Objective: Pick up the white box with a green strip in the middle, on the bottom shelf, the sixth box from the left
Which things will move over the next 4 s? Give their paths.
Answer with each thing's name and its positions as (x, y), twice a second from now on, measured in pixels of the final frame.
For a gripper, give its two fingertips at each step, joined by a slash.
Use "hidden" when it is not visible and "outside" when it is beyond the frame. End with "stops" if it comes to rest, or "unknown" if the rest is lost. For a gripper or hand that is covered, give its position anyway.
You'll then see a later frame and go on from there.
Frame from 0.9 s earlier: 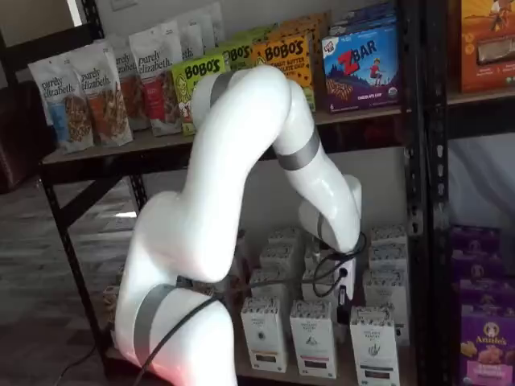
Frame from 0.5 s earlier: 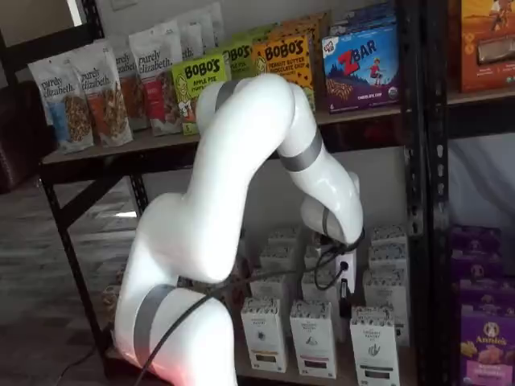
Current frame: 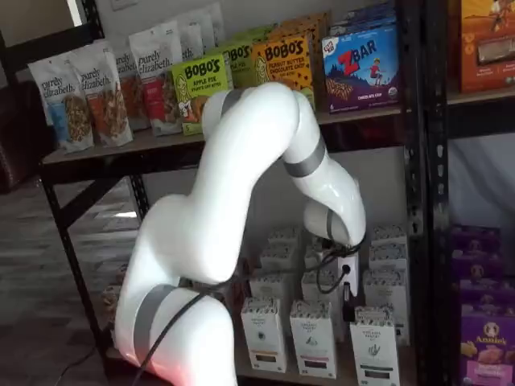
white box with green strip: (375, 347) (375, 347) (375, 347) (375, 347) (375, 348) (377, 349) (372, 350) (362, 350) (352, 350)
gripper: (350, 313)/(351, 287) (355, 324)/(356, 297) (358, 333)/(359, 306) (359, 337)/(360, 312) (360, 333)/(361, 311) (362, 331)/(363, 314) (357, 339)/(358, 320) (345, 338)/(346, 319) (330, 334)/(332, 314)

